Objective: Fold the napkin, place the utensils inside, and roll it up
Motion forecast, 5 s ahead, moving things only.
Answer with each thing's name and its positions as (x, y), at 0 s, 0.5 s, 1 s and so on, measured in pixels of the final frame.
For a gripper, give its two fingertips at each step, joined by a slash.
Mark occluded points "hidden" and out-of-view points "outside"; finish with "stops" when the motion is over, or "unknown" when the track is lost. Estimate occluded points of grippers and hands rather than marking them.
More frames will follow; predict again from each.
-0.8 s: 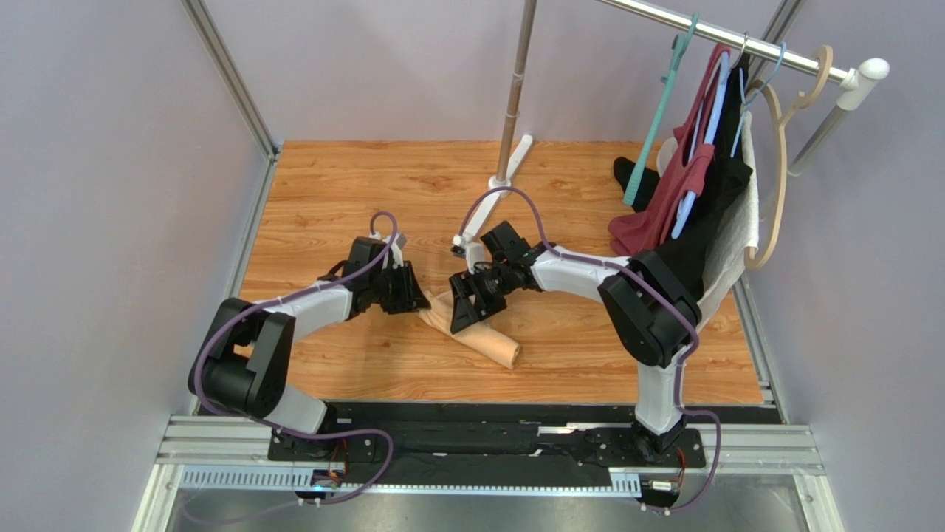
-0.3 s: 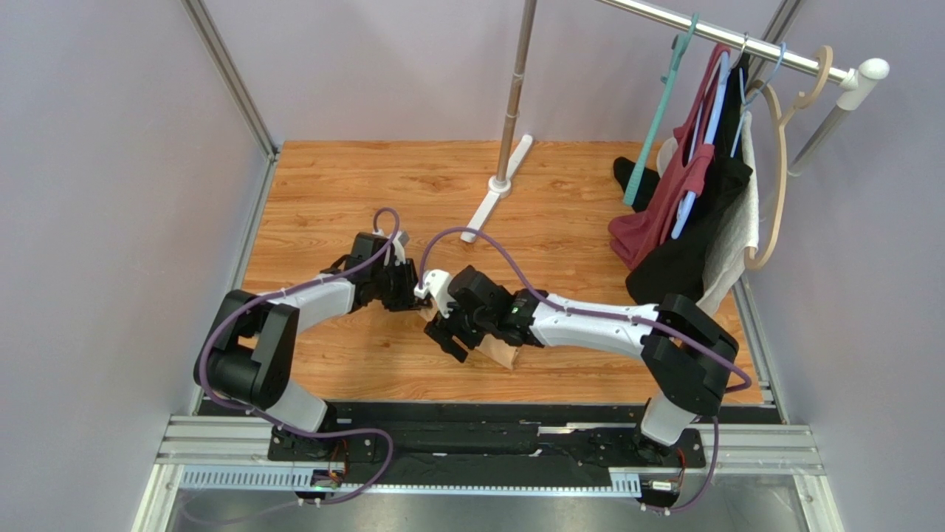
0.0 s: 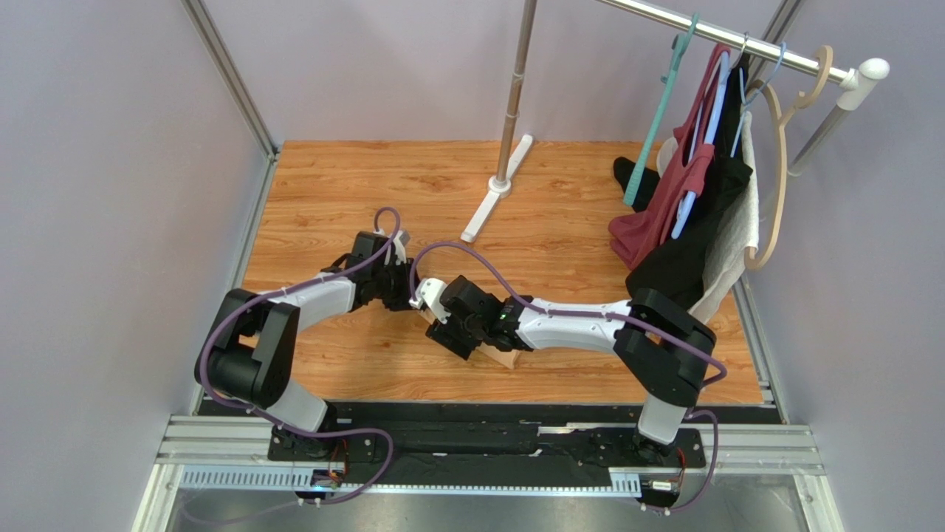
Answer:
robot's left gripper: (425, 305)/(431, 304) (420, 302)/(437, 299) (398, 288)/(419, 284) (408, 306)/(428, 303) (422, 304)/(438, 300) (430, 302)/(434, 301) (430, 302)/(434, 301) (430, 302)/(434, 301) (419, 294)/(438, 290) stops
robot's right gripper: (453, 344)/(466, 319) (460, 325)/(465, 317) (455, 333)/(460, 329) (453, 334)/(457, 333) (453, 333)/(457, 332) (454, 329)/(472, 322) (435, 345)/(455, 318) (450, 335)/(461, 319) stops

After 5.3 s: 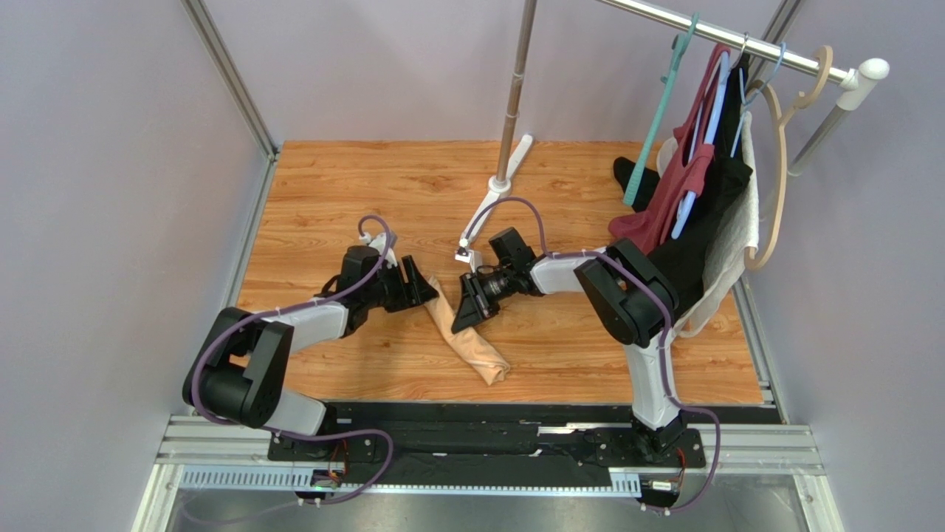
rolled peach napkin: (465, 334) (465, 334) (465, 334) (468, 334) (472, 331) (472, 331) (472, 331) (470, 331) (470, 331) (460, 321) (438, 282)
robot's left gripper: (419, 297)/(438, 293) (420, 298)/(437, 292) (422, 298)/(438, 291) (437, 292)/(438, 292) (438, 292)/(438, 291) (438, 292)/(438, 292) (435, 294)/(440, 292) (417, 285)/(434, 279) (419, 298)/(435, 292) (386, 278)/(403, 268) (372, 260)/(390, 251)
robot's right gripper: (452, 330)/(454, 330) (452, 330)/(455, 329) (452, 330)/(455, 329) (449, 327)/(461, 324) (434, 325)/(455, 299) (449, 336)/(464, 311) (459, 326)/(465, 317) (459, 322)/(465, 317) (454, 323)/(458, 320) (452, 316)/(457, 313) (432, 274)/(438, 271)

